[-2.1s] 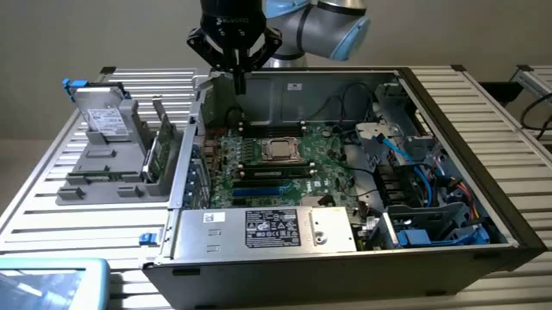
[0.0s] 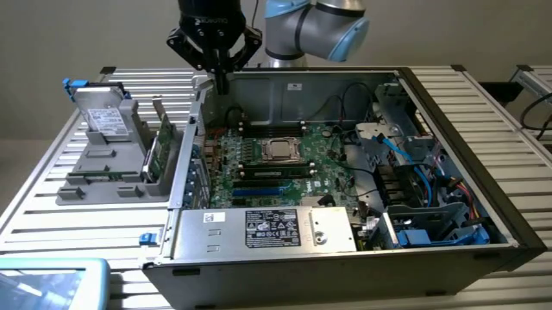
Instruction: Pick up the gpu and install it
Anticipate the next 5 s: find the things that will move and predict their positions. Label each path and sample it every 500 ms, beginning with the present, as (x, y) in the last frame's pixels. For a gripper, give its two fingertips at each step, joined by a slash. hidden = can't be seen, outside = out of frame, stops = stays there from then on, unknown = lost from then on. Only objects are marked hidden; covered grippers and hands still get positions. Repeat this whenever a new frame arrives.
gripper: (223, 90)/(222, 90) (209, 90)/(208, 90) (197, 90)/(196, 90) (184, 91)/(183, 91) (170, 92)/(169, 92) (158, 92)/(157, 92) (151, 91)/(150, 91) (146, 92)/(145, 92) (141, 93)/(140, 93) (135, 94)/(134, 94) (134, 94)/(133, 94)

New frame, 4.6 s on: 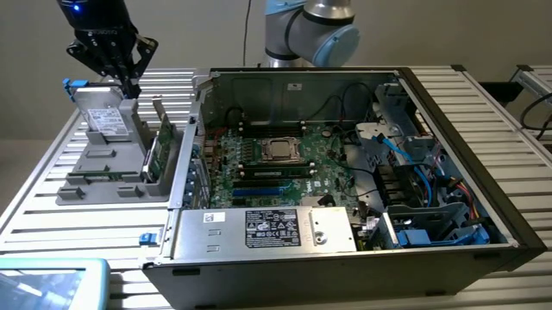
gripper: (134, 94)/(133, 94) (134, 94)/(133, 94) (134, 94)/(133, 94) (134, 94)/(133, 94) (137, 94)/(130, 94) (142, 95)/(124, 95) (144, 97)/(123, 98) (145, 102)/(125, 103) (145, 107)/(125, 107) (148, 111)/(126, 111) (150, 115)/(127, 115)

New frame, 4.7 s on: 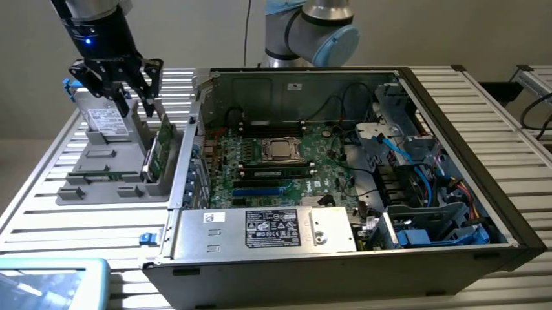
gripper: (149, 112)/(126, 112) (150, 117)/(127, 117) (151, 123)/(128, 123) (152, 127)/(129, 127) (153, 130)/(131, 130) (154, 133)/(132, 132) (156, 137)/(134, 137) (158, 139)/(136, 138) (158, 141)/(137, 140) stops

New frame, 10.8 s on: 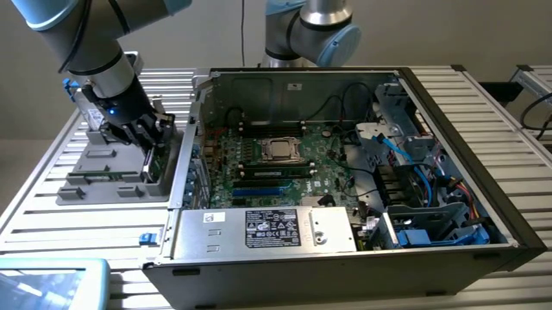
green graphics card: (159, 149) (157, 146) (156, 144) (153, 136) (149, 127) (145, 119) (141, 111) (138, 102) (136, 93) (133, 84) (142, 80)
gripper: (160, 152)/(151, 153) (160, 152)/(151, 153) (157, 146)/(148, 146) (154, 137)/(145, 138) (151, 129)/(141, 129) (147, 120)/(137, 120) (143, 110)/(133, 111) (139, 101)/(128, 101) (136, 90)/(125, 91) (136, 80)/(124, 80) (147, 73)/(134, 73)

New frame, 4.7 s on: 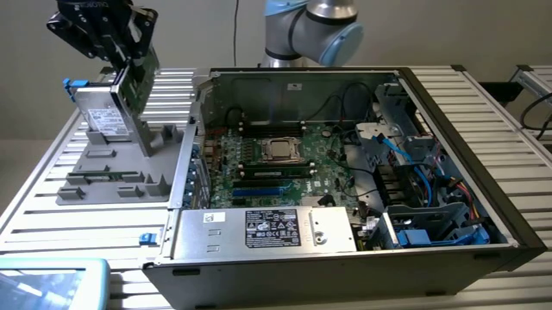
green graphics card: (135, 82) (147, 79) (156, 79) (167, 79) (182, 80) (195, 82) (210, 83) (223, 85) (237, 88) (252, 90) (261, 92)
gripper: (139, 76)/(127, 76) (152, 72)/(140, 73) (163, 73)/(150, 73) (173, 73)/(160, 73) (188, 74)/(175, 74) (203, 75)/(190, 75) (218, 76)/(206, 76) (233, 78)/(220, 78) (243, 81)/(231, 81) (258, 85)/(246, 85) (272, 89)/(261, 89)

